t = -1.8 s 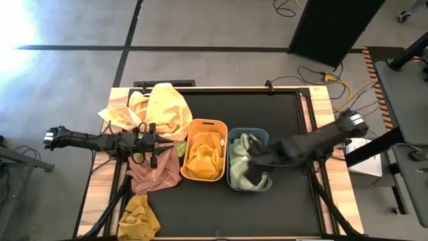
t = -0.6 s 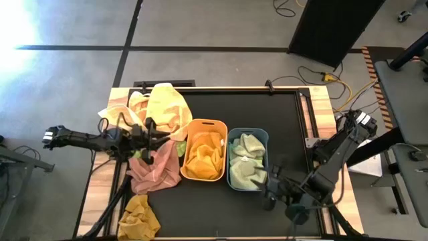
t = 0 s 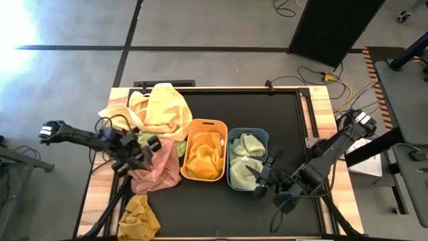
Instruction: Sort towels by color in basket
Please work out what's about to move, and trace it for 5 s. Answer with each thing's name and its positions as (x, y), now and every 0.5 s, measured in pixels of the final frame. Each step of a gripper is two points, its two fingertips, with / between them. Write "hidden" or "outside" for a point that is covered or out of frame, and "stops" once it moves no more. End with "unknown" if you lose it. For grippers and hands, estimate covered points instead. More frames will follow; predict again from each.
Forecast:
pink towel: (154, 167) (154, 167) (154, 167) (154, 167) (150, 172) (171, 147) (189, 139) (195, 149) (191, 153) stops
left gripper: (153, 165)/(150, 171) (163, 168)/(151, 178) (169, 168)/(154, 182) (166, 173)/(160, 178) (164, 174)/(161, 177) (166, 140)/(166, 143) (178, 132)/(178, 135) (198, 137)/(197, 140) (208, 137)/(207, 140) (207, 135)/(205, 146) (192, 138)/(189, 151)
right gripper: (245, 166)/(249, 157) (246, 164)/(250, 157) (247, 165)/(252, 155) (247, 165)/(253, 155) (249, 163)/(255, 155) (252, 164)/(257, 157) (252, 169)/(255, 161) (252, 169)/(254, 163) (252, 171)/(253, 166) (253, 174)/(253, 169) (253, 174)/(254, 170)

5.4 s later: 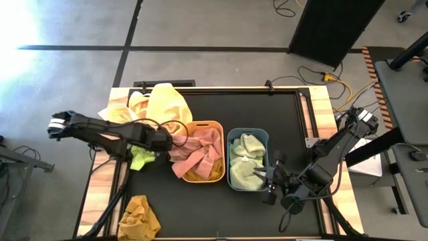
lime green towel: (154, 149) (154, 149) (154, 149) (154, 149) (154, 149) (154, 149) (154, 150) (174, 140) (203, 135) (238, 159) (252, 155)
left gripper: (173, 143)/(169, 156) (194, 143)/(189, 157) (205, 139)/(201, 153) (188, 138)/(184, 152) (170, 139)/(165, 153) (167, 139)/(160, 156) (165, 145)/(163, 151) (176, 134)/(175, 138) (194, 126)/(194, 129) (228, 141)/(227, 145) (245, 142)/(244, 145)
right gripper: (253, 173)/(254, 168) (253, 173)/(254, 168) (253, 173)/(253, 169) (253, 174)/(253, 169) (253, 174)/(253, 169) (250, 168)/(252, 162) (249, 167)/(251, 161) (245, 170)/(248, 162) (245, 173)/(249, 163) (263, 178)/(266, 168) (279, 181)/(282, 175)

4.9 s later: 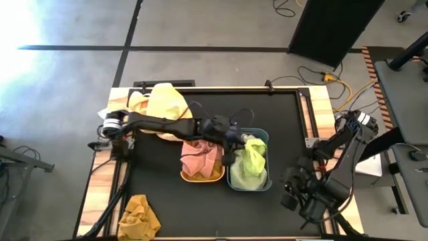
large peach towel: (152, 114) (152, 114) (152, 114) (152, 114) (152, 114) (152, 114) (153, 114) (153, 114) (153, 114) (159, 114) (165, 122)
left gripper: (245, 142)/(245, 145) (244, 141)/(243, 145) (247, 140)/(246, 148) (250, 140)/(248, 151) (243, 139)/(241, 152) (215, 135)/(213, 148) (194, 129)/(193, 140) (182, 122)/(182, 129) (170, 115)/(171, 119) (163, 110)/(165, 114) (161, 110)/(163, 114)
right gripper: (280, 181)/(282, 175) (277, 177)/(280, 173) (276, 178)/(279, 172) (276, 178)/(279, 172) (276, 178)/(280, 171) (277, 177)/(281, 170) (276, 176)/(279, 168) (274, 176)/(277, 166) (273, 176)/(275, 163) stops

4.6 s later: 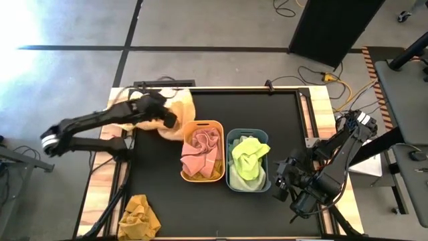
large peach towel: (160, 114) (166, 124) (176, 134) (199, 146) (194, 151) (222, 135) (210, 145) (190, 172) (193, 188) (204, 161) (203, 154)
left gripper: (163, 110)/(165, 113) (161, 111)/(162, 114) (163, 115)/(164, 118) (178, 127)/(178, 131) (184, 113)/(184, 117) (212, 107)/(213, 110) (192, 127)/(193, 130) (167, 163)/(165, 166) (177, 173)/(176, 176) (194, 135)/(193, 139) (198, 142)/(196, 145)

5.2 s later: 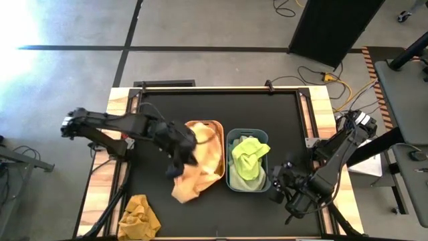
large peach towel: (199, 161) (198, 162) (203, 157) (201, 159) (201, 157) (203, 154) stops
left gripper: (197, 161)/(194, 164) (215, 132)/(215, 135) (219, 142)/(217, 145) (215, 137)/(213, 151) (197, 170)/(194, 192) (192, 176)/(187, 197) (204, 149)/(197, 164) (206, 144)/(201, 159) (204, 160)/(195, 175) (184, 183)/(172, 195) (154, 210)/(139, 219)
right gripper: (267, 176)/(271, 169) (265, 173)/(270, 167) (265, 173)/(270, 167) (264, 175)/(270, 164) (263, 176)/(270, 161) stops

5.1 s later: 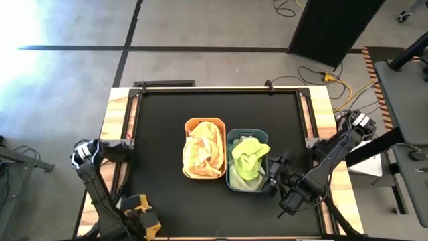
mustard yellow towel: (138, 220) (138, 220) (138, 220) (153, 200) (173, 159) (207, 133) (215, 135) (205, 141) (203, 143) (212, 141) (206, 139)
left gripper: (148, 216)/(132, 224) (146, 215)/(131, 223) (140, 215)/(136, 217) (154, 185)/(151, 189) (160, 151)/(160, 155) (198, 117)/(198, 121) (205, 113)/(206, 117) (185, 127)/(185, 131) (183, 131)/(183, 135) (216, 134)/(215, 139) (209, 131)/(207, 139)
right gripper: (258, 174)/(269, 159) (256, 175)/(265, 161) (255, 177)/(261, 164) stops

